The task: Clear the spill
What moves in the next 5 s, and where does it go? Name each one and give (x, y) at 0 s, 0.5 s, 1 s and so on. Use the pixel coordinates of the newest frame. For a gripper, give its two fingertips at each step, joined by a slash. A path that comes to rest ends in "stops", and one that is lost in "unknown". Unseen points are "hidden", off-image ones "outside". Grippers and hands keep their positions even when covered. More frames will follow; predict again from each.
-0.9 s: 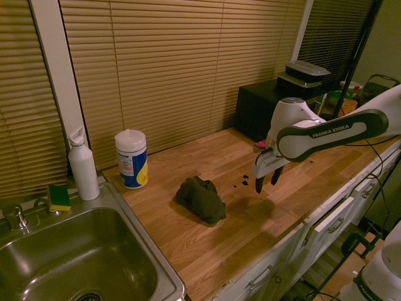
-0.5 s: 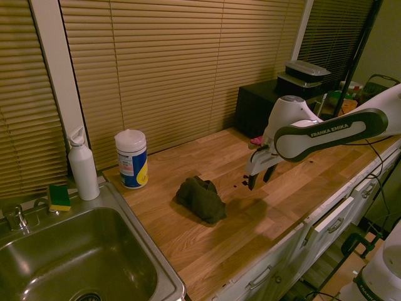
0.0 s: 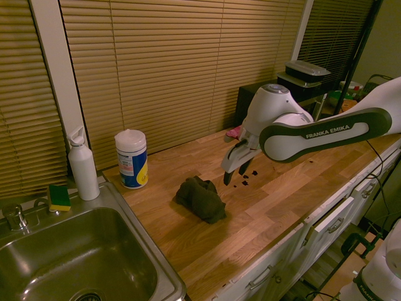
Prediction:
dark green cloth: (200, 199) (200, 199) (200, 199) (200, 199) (200, 199) (201, 199) (203, 197) (211, 191) (228, 184) (243, 176) (258, 169)
gripper: (243, 172)/(229, 182) (217, 177)/(203, 189) (206, 181)/(191, 193) (205, 187)/(190, 198) (201, 190)/(189, 199) (199, 192)/(194, 195) (200, 189)/(198, 191) (211, 182)/(209, 183) (232, 177)/(230, 177) (250, 168)/(248, 168) (265, 163)/(263, 163)

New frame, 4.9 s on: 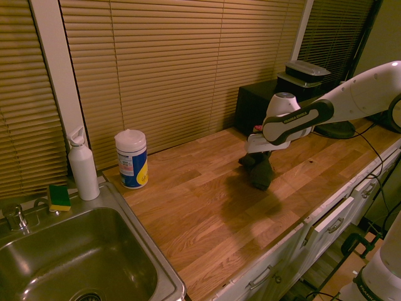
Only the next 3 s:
dark green cloth: (258, 169) (262, 168) (257, 171) (235, 184) (217, 192) (208, 195) (200, 197)
gripper: (262, 164)/(260, 164) (273, 160)/(271, 161) (255, 165)/(253, 165) (232, 175)/(230, 175) (205, 186)/(203, 187) (193, 189)/(191, 190) (194, 186)/(188, 189)

